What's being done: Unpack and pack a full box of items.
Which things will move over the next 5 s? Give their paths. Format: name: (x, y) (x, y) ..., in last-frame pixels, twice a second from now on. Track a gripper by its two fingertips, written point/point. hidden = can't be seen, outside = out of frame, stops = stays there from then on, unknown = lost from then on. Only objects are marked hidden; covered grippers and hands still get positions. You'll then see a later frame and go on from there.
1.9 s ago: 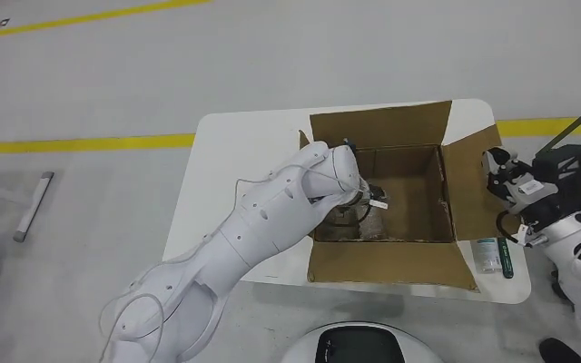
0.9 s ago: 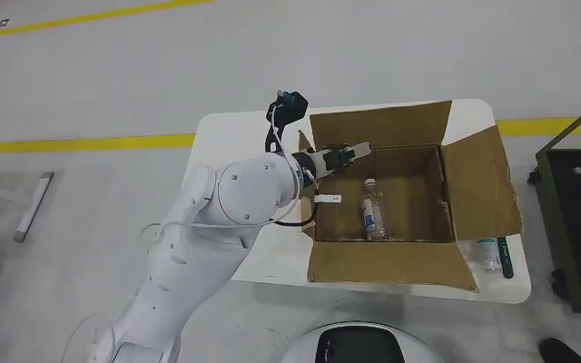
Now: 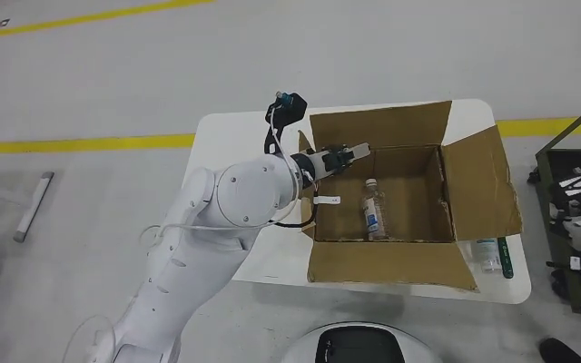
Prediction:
white spray bottle: (487, 246) (487, 246) (487, 246) (487, 246) (487, 246) (487, 246) (487, 246) (487, 246) (486, 245) (536, 206) (550, 180)
robot's right gripper: (549, 205)/(550, 205) (549, 205)/(550, 205) (524, 237)/(525, 237) (515, 246)/(516, 246) (487, 249)/(522, 241) (480, 241)/(511, 234) (475, 245)/(505, 237) (471, 248)/(499, 240) (478, 245)/(490, 241) (508, 205)/(520, 205) (570, 168)/(575, 167)

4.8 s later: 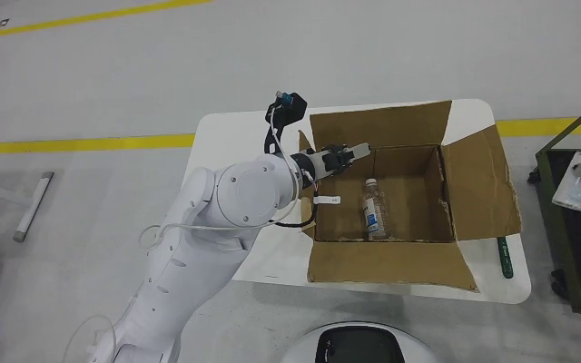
white spray bottle: (572, 178) (506, 185) (448, 191) (421, 192) (391, 193) (354, 196) (341, 200) (330, 201) stops
robot's left gripper: (312, 162)/(372, 148) (298, 150)/(355, 132) (238, 150)/(285, 118) (239, 150)/(286, 118) (232, 149)/(276, 116) stops
robot's right gripper: (574, 167)/outside (501, 184)/(505, 181) (434, 194)/(445, 191) (418, 194)/(430, 189) (376, 198)/(387, 194) (348, 196)/(357, 195) (335, 199)/(357, 196) (353, 191)/(363, 188) (475, 154)/(476, 154) (573, 231)/(573, 231) (561, 244)/(561, 244)

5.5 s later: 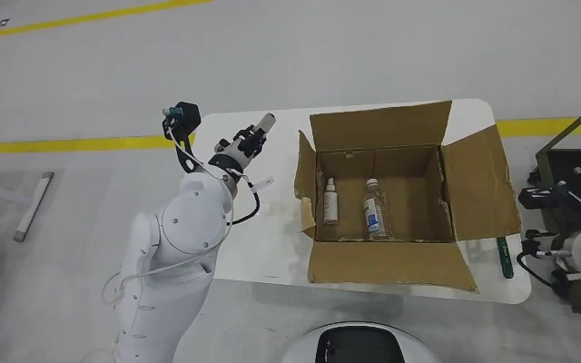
green-handled wrench: (503, 248) (503, 248) (503, 248) (503, 248) (503, 248) (503, 248) (524, 232) (558, 205) (552, 189) (485, 191) (433, 193)
robot's right gripper: (519, 242)/(529, 242) (496, 244)/(521, 242) (496, 247)/(522, 246) (493, 249)/(517, 247) (493, 248)/(517, 247) (491, 249)/(513, 248) (501, 248)/(502, 248) (527, 215)/(528, 216) outside (500, 185)/(499, 185) (441, 196)/(441, 196)

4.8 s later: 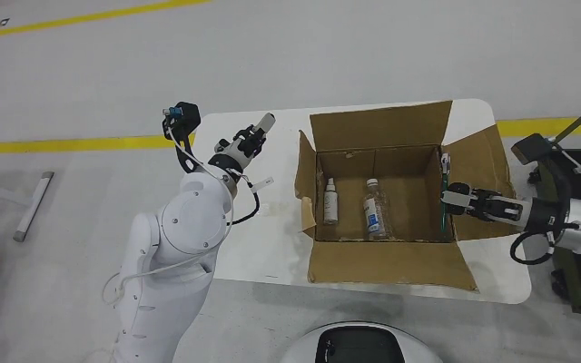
green-handled wrench: (445, 192) (416, 194) (387, 196) (365, 199) (350, 208) (344, 211) stops
robot's right gripper: (441, 196)/(441, 196) (440, 196)/(441, 196) (389, 194)/(390, 194) (361, 195)/(362, 195) (347, 201)/(356, 201) (351, 193)/(352, 193) (464, 125)/(464, 125) outside (563, 215)/(564, 215) (540, 184)/(540, 184) (498, 183)/(528, 178)

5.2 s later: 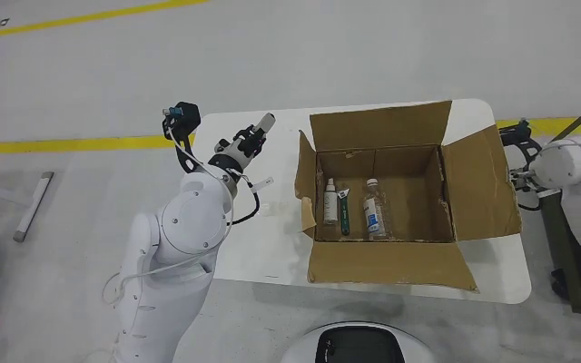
round metal flange: hidden hidden hidden hidden hidden hidden (528, 130) (442, 161) (407, 192) (399, 209) (401, 214)
robot's right gripper: (493, 186)/(525, 181) (483, 192)/(511, 187) (482, 193)/(509, 188) (482, 195)/(505, 191) (487, 193)/(497, 191) (521, 149)/(529, 153) (535, 119)/(534, 124) (444, 159)/(448, 159) (399, 200)/(406, 196) (396, 210)/(402, 206) (392, 214)/(409, 203)

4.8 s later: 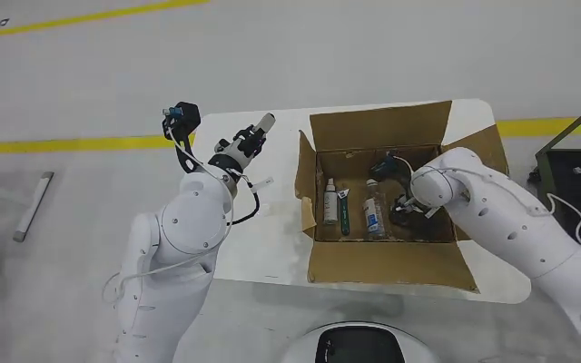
robot's left gripper: (230, 150)/(275, 116) (230, 150)/(275, 116) (230, 150)/(275, 116) (230, 150)/(275, 116) (230, 150)/(275, 116) (230, 150)/(275, 116) (230, 150)/(275, 116) (230, 150)/(275, 116) (241, 177)/(283, 157) (293, 193)/(294, 193) (338, 191)/(338, 191)
robot's right gripper: (394, 213)/(404, 206) (383, 206)/(420, 183) (446, 119)/(473, 104) (479, 113)/(479, 113) (576, 82)/(576, 81) (510, 145)/(510, 145) (441, 166)/(441, 165) (414, 183)/(415, 183) (434, 165)/(434, 165) (483, 131)/(483, 131) (501, 133)/(502, 133)

